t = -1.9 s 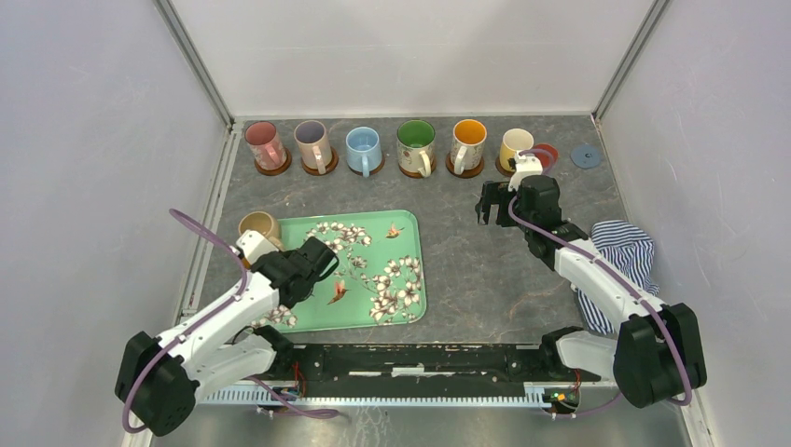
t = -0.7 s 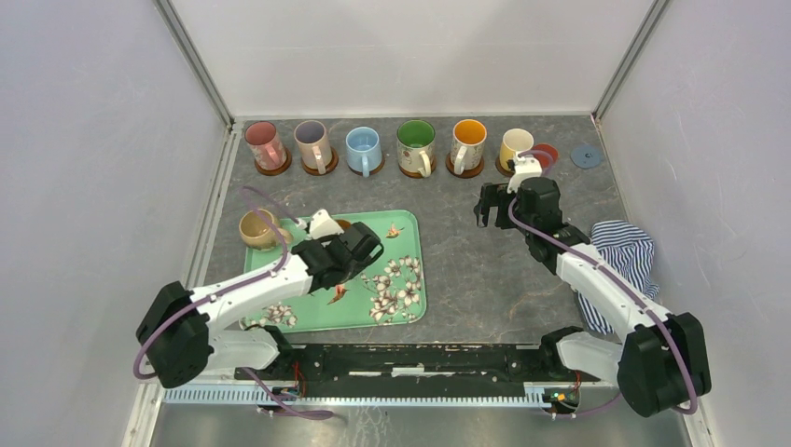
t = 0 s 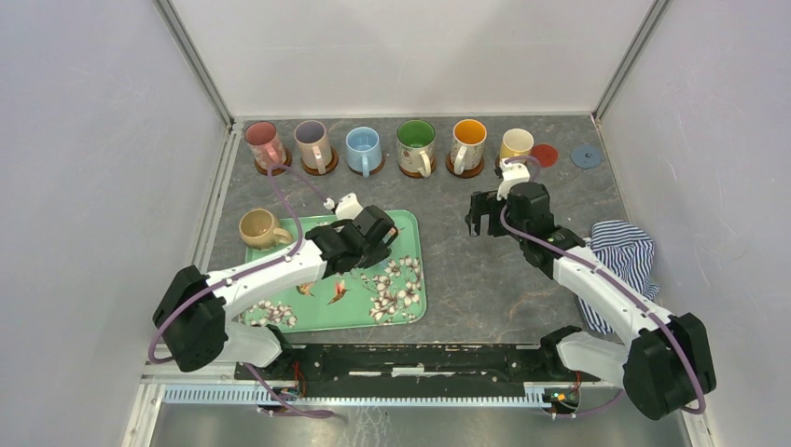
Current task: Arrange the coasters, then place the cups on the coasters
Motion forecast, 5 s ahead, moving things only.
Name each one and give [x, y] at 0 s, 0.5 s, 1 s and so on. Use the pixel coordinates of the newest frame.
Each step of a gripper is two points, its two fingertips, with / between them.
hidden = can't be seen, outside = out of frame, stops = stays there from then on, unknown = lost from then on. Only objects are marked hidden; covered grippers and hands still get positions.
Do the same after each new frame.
blue mug with orange interior: [379, 236] [379, 236] [379, 236] [377, 236] [377, 236] [376, 236] [375, 236] [377, 236] [410, 222] [464, 205] [501, 193]
robot's left gripper: [379, 253]/[386, 250] [373, 244]/[391, 238] [335, 230]/[371, 223] [300, 223]/[338, 214] [291, 225]/[330, 215] stops
robot's right gripper: [466, 218]/[499, 212] [455, 228]/[487, 219] [417, 243]/[447, 228] [386, 255]/[416, 239] [376, 257]/[405, 241] [375, 258]/[396, 247] [382, 255]/[388, 251] [387, 253]/[394, 250] [417, 237]/[424, 234] [471, 228]/[478, 226] [523, 206]/[531, 206]

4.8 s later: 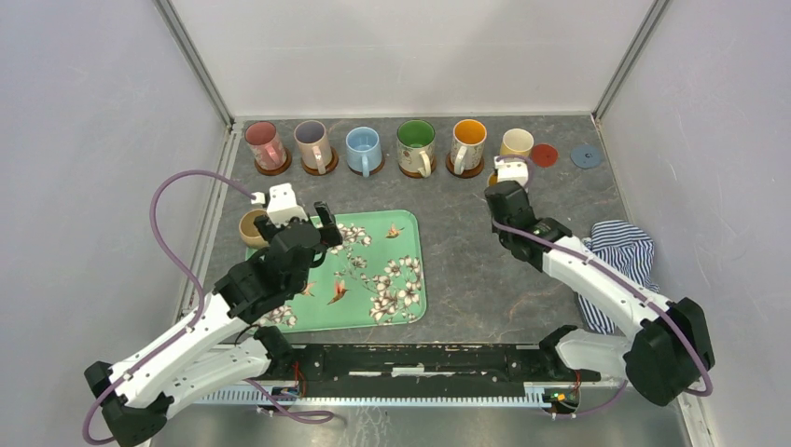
blue mug with orange interior: [501, 193] hidden hidden hidden [548, 133] [550, 137] [553, 140] [551, 139] [558, 142] [565, 146] [563, 147]
robot's right gripper: [503, 213]/[511, 213] [552, 197]/[560, 198] [558, 158]/[565, 160] [550, 135]/[557, 136] [544, 141]/[550, 141] [546, 147]/[553, 147] [550, 152]/[556, 153] [543, 149]/[549, 150] [554, 139]/[561, 140] [560, 160]/[566, 161] [556, 160]/[562, 162]

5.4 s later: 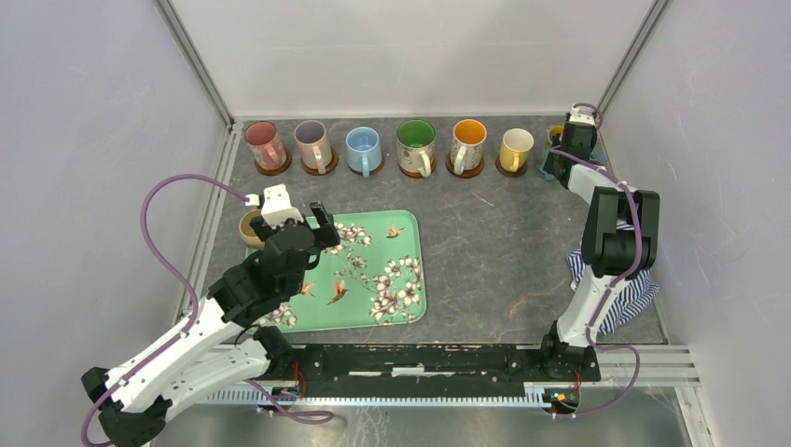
blue mug with orange interior: [557, 151] [562, 145] [566, 141] [566, 141] [566, 141] [564, 139] stops
robot's right gripper: [552, 163]/[558, 165] [561, 147]/[568, 148] [563, 153]/[569, 155] [565, 156]/[572, 157] [562, 154]/[568, 155] [557, 152]/[563, 154] [555, 152]/[561, 153] [557, 151]/[564, 153] [561, 146]/[567, 147] stops

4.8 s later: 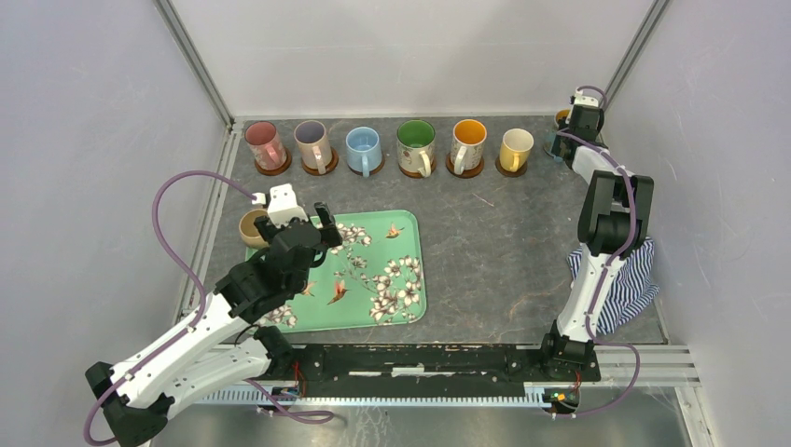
round beige mug: [261, 230] [261, 230] [261, 230] [261, 230] [261, 230] hidden hidden hidden hidden [358, 236] [360, 238]
robot's left gripper: [293, 226]/[331, 217] [293, 226]/[331, 217] [293, 226]/[331, 216] [294, 233]/[331, 223] [272, 256]/[301, 232] [265, 257]/[283, 229] [274, 250]/[285, 234] [284, 243]/[287, 238] [327, 252]/[332, 247] [363, 253]/[368, 250] [364, 254]/[374, 246]
robot's right gripper: [560, 146]/[567, 147] [552, 139]/[576, 143] [558, 130]/[591, 140] [540, 172]/[574, 181] [475, 215]/[508, 212] [465, 221]/[497, 215] stops

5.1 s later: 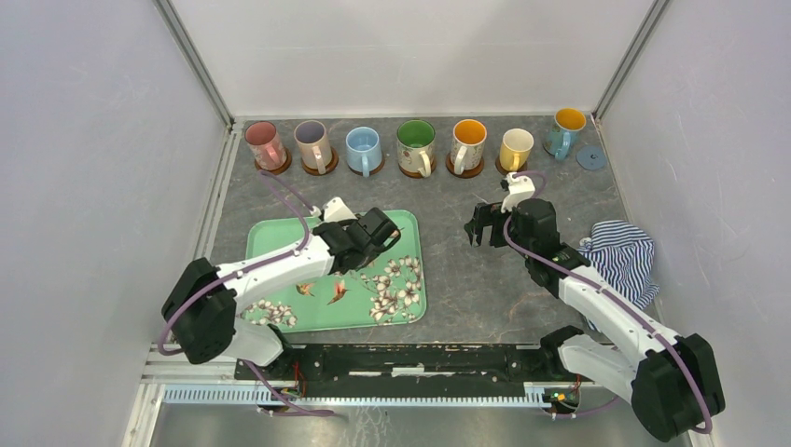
round beige mug: [361, 238] [361, 238] [360, 238] [358, 237] [357, 237] [357, 237] [355, 237] [356, 238] [367, 225] [393, 207] [427, 185]
robot's left gripper: [363, 255]/[375, 245] [345, 247]/[373, 227] [306, 231]/[340, 217] [277, 222]/[315, 211] [262, 226]/[300, 213] [263, 230]/[302, 217] [263, 230]/[302, 218] [264, 230]/[302, 218] [266, 228]/[304, 215] [268, 224]/[307, 212] [272, 219]/[312, 209]
robot's right gripper: [466, 225]/[498, 219] [455, 226]/[487, 217] [414, 245]/[445, 230] [370, 259]/[400, 240] [358, 260]/[379, 247] [360, 260]/[371, 253] [364, 258]/[369, 255] [367, 257]/[372, 253] [377, 245]/[383, 242] [402, 228]/[407, 225] [435, 210]/[441, 208]

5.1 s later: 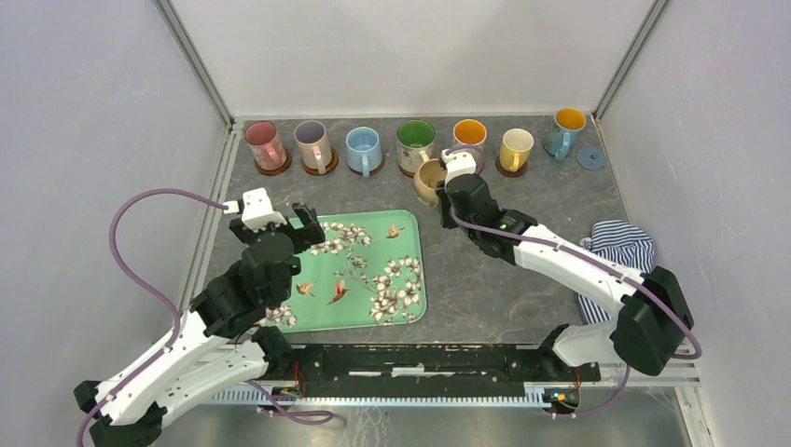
round beige mug: [433, 182] [492, 154] [553, 137] [596, 136] [608, 138] [607, 138] [607, 138] hidden hidden hidden hidden
robot's right gripper: [440, 205]/[446, 204] [491, 178]/[497, 178] [548, 160]/[554, 162] [591, 155]/[597, 158] [593, 158]/[599, 161] [589, 154]/[594, 156] [593, 152]/[598, 154] [588, 158]/[593, 161] [588, 158]/[593, 161] [584, 155]/[598, 163] [582, 149]/[610, 168]

